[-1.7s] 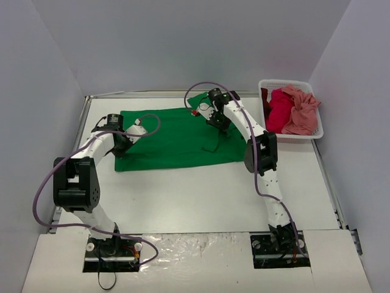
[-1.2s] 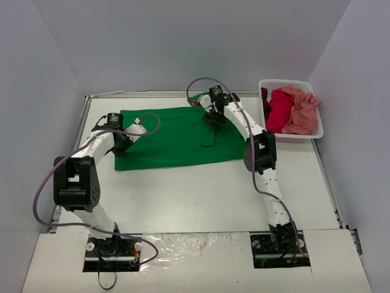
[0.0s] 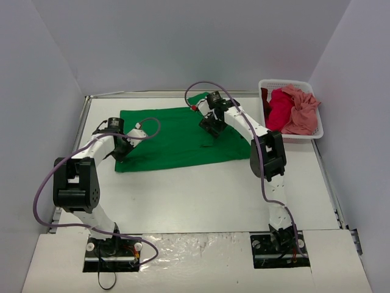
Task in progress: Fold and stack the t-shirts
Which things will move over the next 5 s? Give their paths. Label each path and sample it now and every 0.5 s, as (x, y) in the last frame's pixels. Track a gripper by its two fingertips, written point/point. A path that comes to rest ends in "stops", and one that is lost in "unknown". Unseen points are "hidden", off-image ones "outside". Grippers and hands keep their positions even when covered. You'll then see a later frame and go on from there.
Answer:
robot's right gripper: (216, 136)/(225, 124) (213, 141)/(222, 129) (215, 144)/(223, 132) (213, 144)/(222, 132) (199, 137)/(208, 125) (207, 144)/(218, 132) (206, 147)/(217, 139) (205, 152)/(214, 146) (203, 149)/(212, 144) (194, 138)/(202, 133) (201, 139)/(209, 131)

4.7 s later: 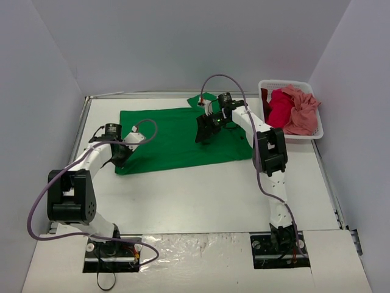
robot's right gripper: (196, 141)/(203, 136) (205, 138)/(212, 131) (208, 146)/(214, 142) (206, 150)/(212, 147) (203, 147)/(208, 144) (197, 144)/(202, 140) (197, 143)/(203, 138) (223, 139)/(231, 131) (242, 159)/(251, 152) (245, 160)/(249, 157) (251, 157)/(252, 156)

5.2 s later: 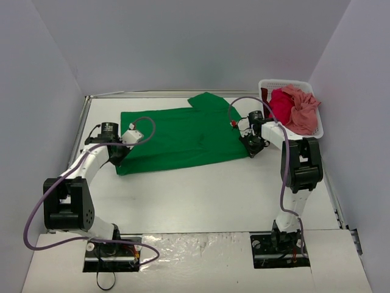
green t-shirt: (185, 134) (185, 134) (185, 134) (185, 134) (185, 134) (185, 134) (185, 135) (187, 142) (190, 156) (193, 164) (193, 164)
robot's left gripper: (118, 161)/(119, 162) (120, 162)/(121, 163) (115, 159)/(117, 162) (103, 149)/(112, 156) (110, 169)/(117, 176) (116, 173)/(118, 175) (114, 174)/(115, 175) (113, 180)/(114, 181) (110, 188)/(110, 189) (107, 197)/(108, 203) (99, 151)/(104, 156)
robot's right gripper: (251, 157)/(252, 156) (251, 157)/(252, 156) (250, 157)/(251, 156) (249, 157)/(250, 156) (249, 157)/(250, 156) (249, 157)/(250, 156) (250, 157)/(251, 156) (254, 167)/(255, 166) (263, 174)/(264, 173) (264, 191)/(272, 182) (255, 148)/(264, 138)

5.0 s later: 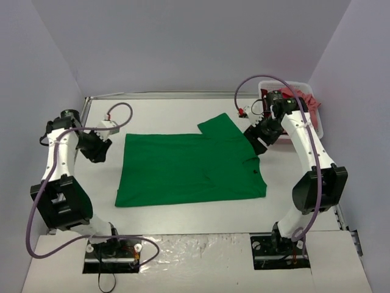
robot's left gripper: (100, 155)/(104, 160) (116, 144)/(120, 144) (121, 139)/(124, 137) (130, 135)/(132, 134) (132, 137)/(132, 137) (130, 137)/(131, 136) (132, 134)/(133, 134) (132, 135)/(133, 135) stops
robot's right gripper: (257, 152)/(266, 142) (229, 129)/(236, 126) (228, 132)/(234, 129) (232, 132)/(238, 130) (232, 135)/(238, 133) (228, 113)/(236, 112) (224, 109)/(232, 109) (223, 110)/(228, 111) (223, 113)/(227, 114) (221, 115)/(225, 115) (221, 116)/(223, 116)

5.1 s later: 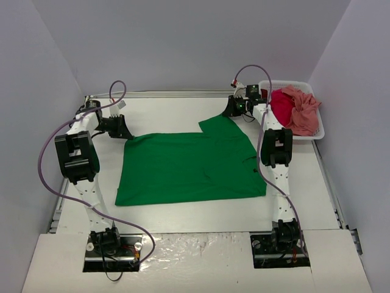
green t-shirt: (193, 164) (193, 164) (193, 165) (193, 168) (193, 173) (193, 176) stops
robot's left gripper: (132, 138)/(133, 138) (132, 139)/(132, 139) (128, 132)/(128, 132) (129, 144)/(130, 144) (125, 149)/(126, 149) (128, 161)/(128, 161) (127, 165)/(128, 165) (126, 175)/(127, 175) (122, 172)/(123, 174) (117, 168)/(119, 170) (114, 165)/(116, 166)
robot's right gripper: (222, 116)/(223, 116) (223, 118)/(224, 118) (224, 119)/(225, 119) (231, 130)/(232, 130) (237, 137)/(238, 136) (241, 145)/(242, 144) (243, 151)/(244, 151) (243, 160)/(244, 159) (240, 166)/(247, 162) (238, 159)/(245, 154) (238, 159)/(244, 154)

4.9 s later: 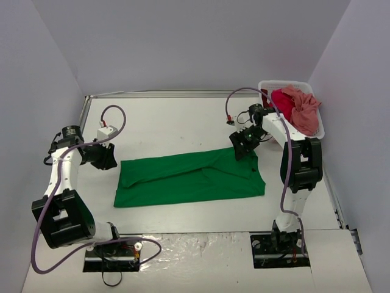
robot's left gripper: (113, 164)/(116, 165) (113, 170)/(116, 171) (109, 170)/(113, 171) (108, 170)/(111, 172) stops
robot's right gripper: (237, 159)/(244, 154) (239, 157)/(246, 152) (237, 158)/(243, 154) (235, 164)/(239, 160) (233, 170)/(236, 166) (230, 171)/(232, 168) (226, 174)/(228, 172) (225, 168)/(228, 164) (226, 165)/(229, 161) (228, 164)/(229, 163) (229, 161)/(230, 161)

